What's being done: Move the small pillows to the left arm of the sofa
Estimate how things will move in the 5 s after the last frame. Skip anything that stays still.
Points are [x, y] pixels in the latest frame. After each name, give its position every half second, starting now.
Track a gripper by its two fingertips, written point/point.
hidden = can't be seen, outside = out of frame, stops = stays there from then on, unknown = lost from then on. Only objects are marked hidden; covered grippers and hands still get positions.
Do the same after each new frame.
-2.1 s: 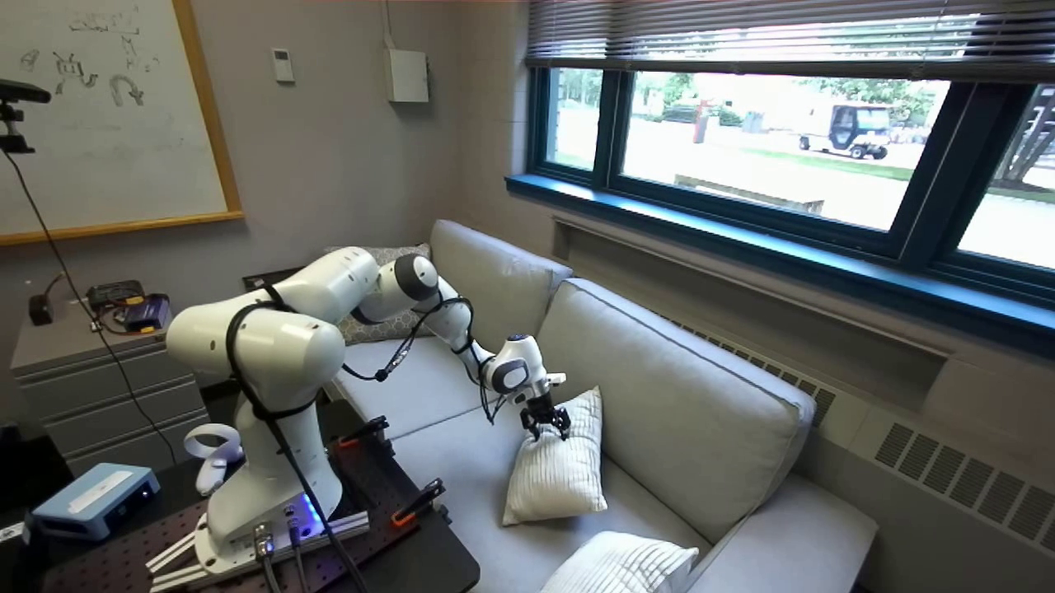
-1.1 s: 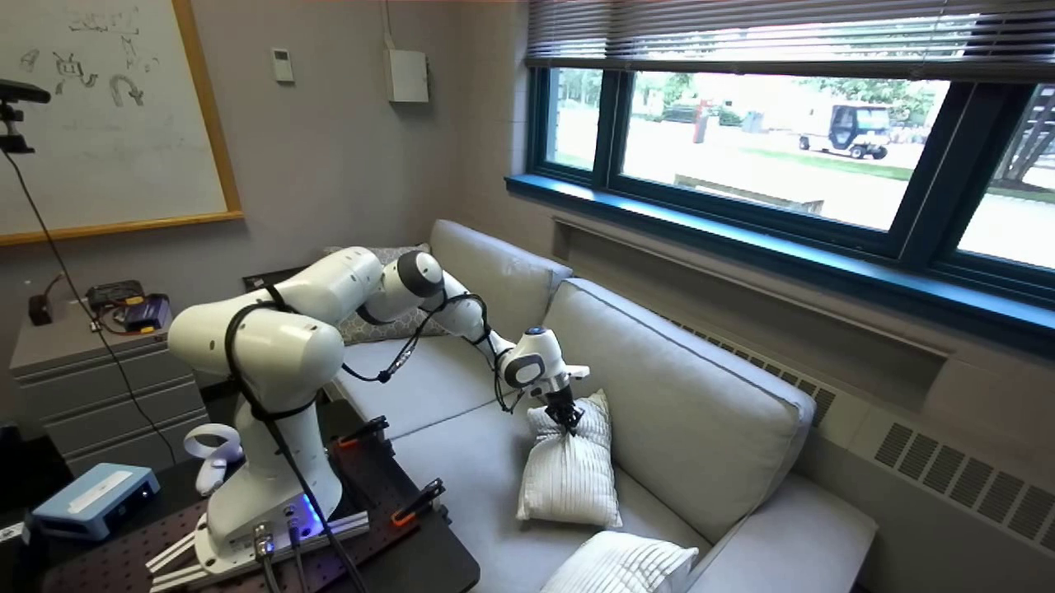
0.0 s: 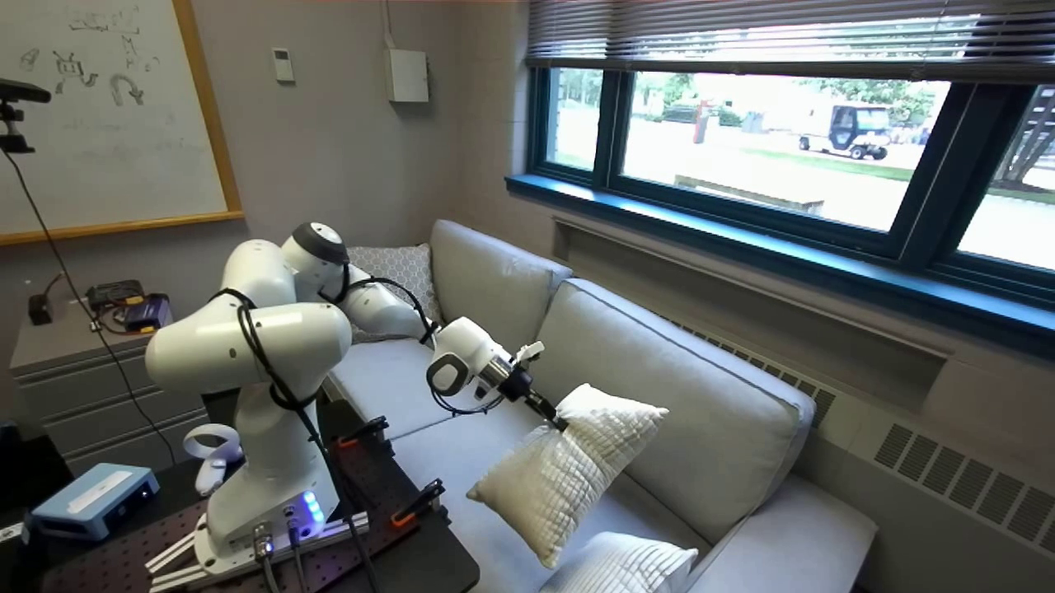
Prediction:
small white striped pillow: [569, 469] [580, 481] [597, 530] [601, 523] [605, 516] [609, 523] stops
gripper: [563, 424]/[564, 424] [567, 434]/[567, 434] [583, 485]/[582, 485] [597, 480]/[597, 479] [606, 468]/[607, 468] [618, 481]/[619, 480] [619, 483]/[620, 482] [616, 475]/[618, 475] [621, 477]/[622, 476] [617, 484]/[618, 484] [615, 485]/[616, 485]

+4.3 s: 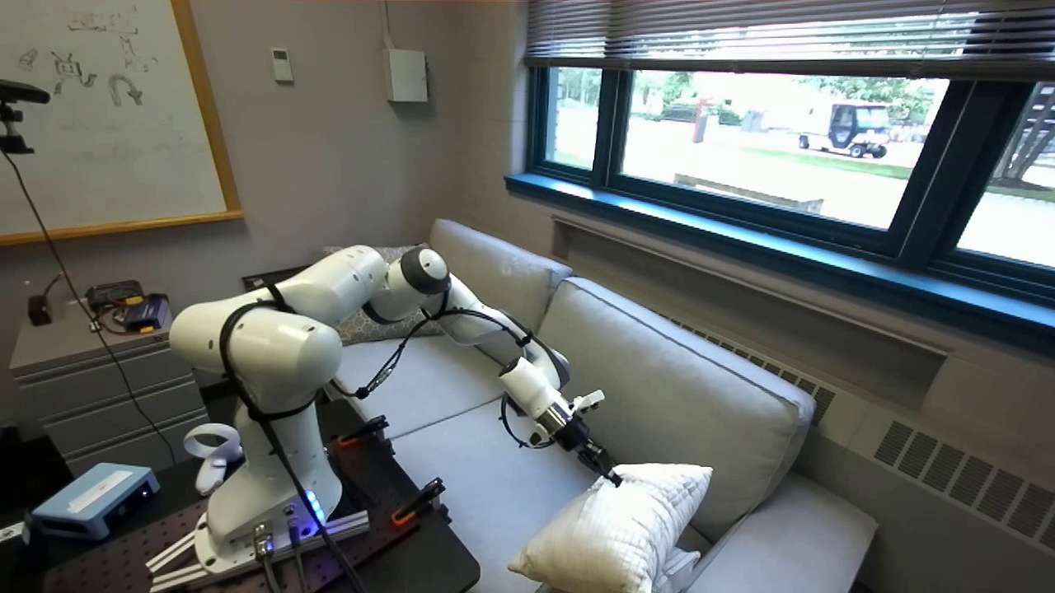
small white striped pillow: [615, 532] [613, 528] [612, 525] [599, 514] [542, 498] [524, 510] [523, 511] [526, 514] stops
gripper: [619, 483]/[620, 483] [616, 485]/[617, 485] [610, 481]/[617, 483] [603, 461]/[618, 466] [590, 406]/[609, 409] [565, 357]/[588, 358] [524, 375]/[548, 376] [513, 415]/[538, 418] [513, 437]/[539, 441] [514, 446]/[535, 451] [535, 454]/[542, 455]

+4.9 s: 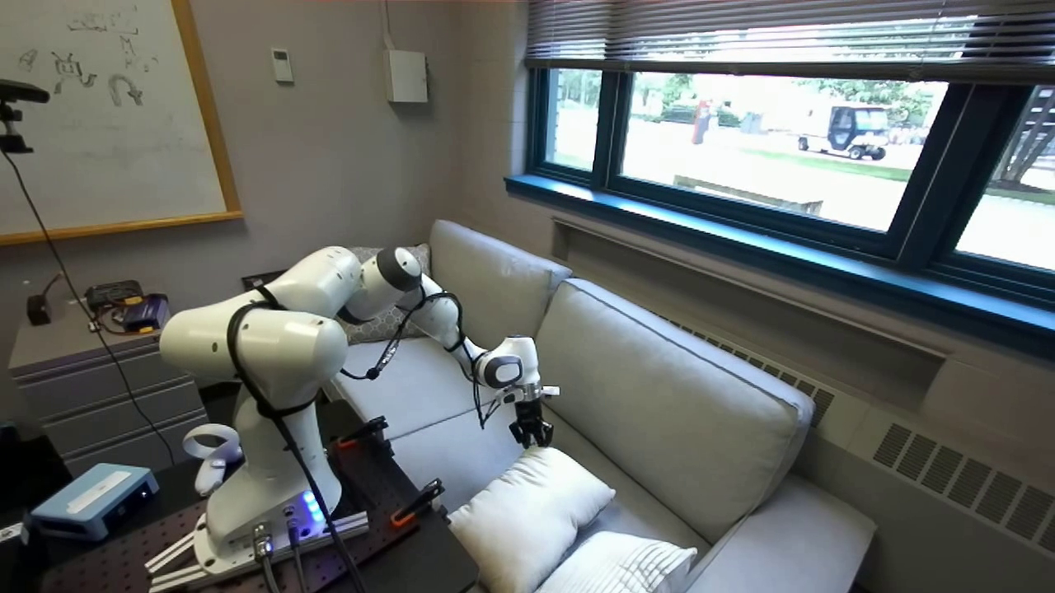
small white striped pillow: [529, 517] [531, 508] [533, 498] [537, 477] [544, 453] [563, 478] [581, 499] [584, 490] [588, 475] stops
gripper: [532, 454]/[541, 455] [554, 449]/[556, 449] [559, 436]/[561, 436] [540, 388]/[541, 388] [565, 384]/[567, 385] [615, 444]/[617, 445] [640, 492]/[643, 494] [636, 491]/[656, 499] [637, 478]/[673, 488] [617, 397]/[650, 397] [569, 367]/[597, 372]

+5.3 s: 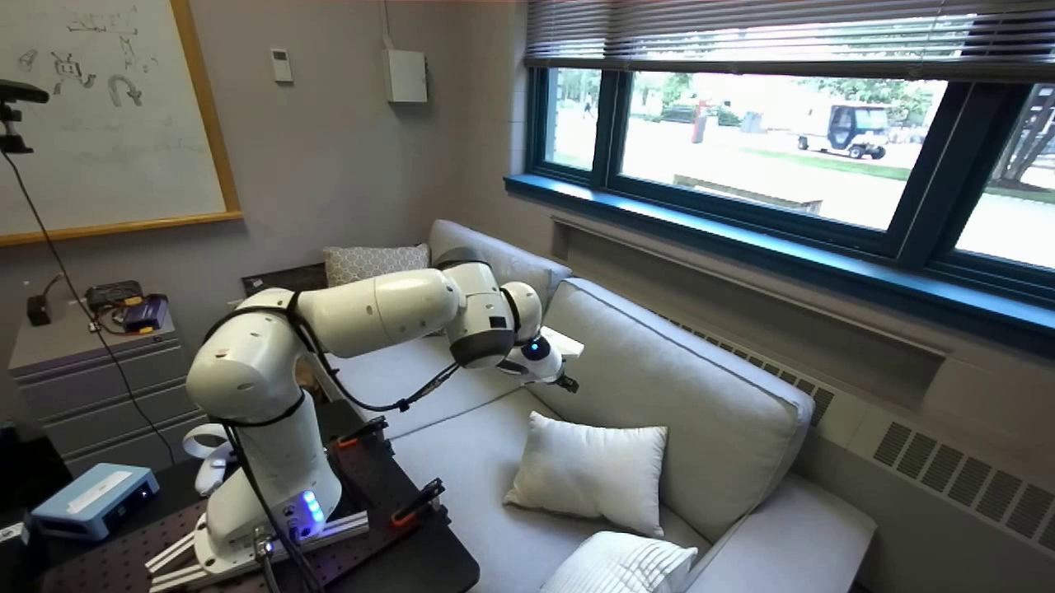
gripper: [546, 377]/[570, 390] [530, 390]/[546, 408] [535, 398]/[546, 418] [519, 394]/[529, 413] [508, 390]/[521, 407] [530, 397]/[541, 415] [547, 415]/[553, 438] [547, 432]/[549, 456] [545, 430]/[548, 449] [542, 421]/[545, 434] [544, 431]/[545, 433]

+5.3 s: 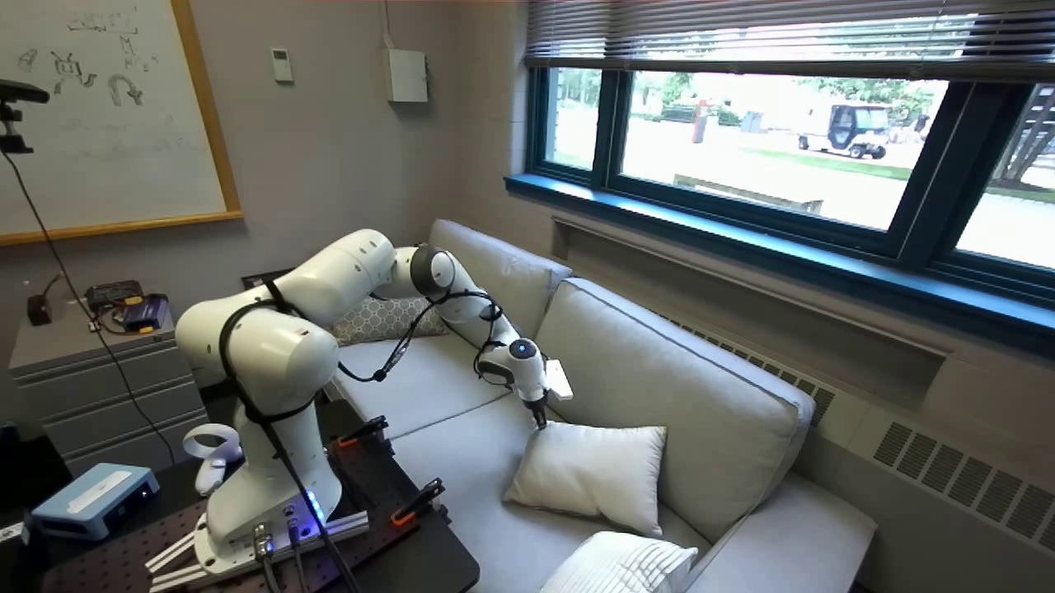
small white striped pillow: [588, 473] [588, 473] [592, 476] [597, 479] [603, 481] [616, 490] [632, 508] [655, 532] [664, 534] [635, 515] [632, 512]
gripper: [540, 418]/[543, 426] [534, 411]/[543, 430] [542, 442]/[552, 463] [551, 462]/[559, 478] [566, 461]/[569, 465] [589, 477]/[589, 477] [606, 536]/[606, 536] [628, 591]/[628, 591] outside outside outside

